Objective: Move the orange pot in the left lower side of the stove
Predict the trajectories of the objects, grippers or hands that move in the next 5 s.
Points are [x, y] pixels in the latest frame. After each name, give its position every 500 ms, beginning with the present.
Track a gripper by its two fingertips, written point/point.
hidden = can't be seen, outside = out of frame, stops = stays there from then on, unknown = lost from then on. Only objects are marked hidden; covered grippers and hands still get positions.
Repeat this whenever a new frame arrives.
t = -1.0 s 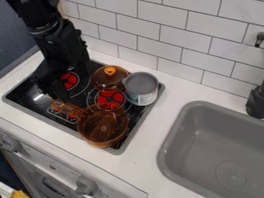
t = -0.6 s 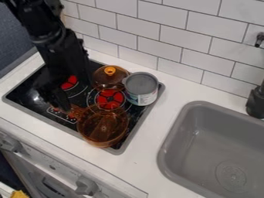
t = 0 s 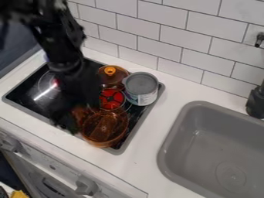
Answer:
transparent orange pot: [97, 123] [97, 123] [97, 123] [101, 121] [103, 120] [82, 106] [62, 93] [42, 79] [35, 84] [32, 88] [32, 88]
black robot gripper: [75, 133]/[95, 108] [82, 147]/[101, 125] [88, 151]/[104, 137] [92, 147]/[100, 138] [90, 144]/[96, 136] [73, 129]/[78, 122] [55, 113]/[60, 107] [37, 98]/[42, 92] [31, 102]/[36, 96] [30, 107]/[35, 99] [29, 112]/[37, 98]

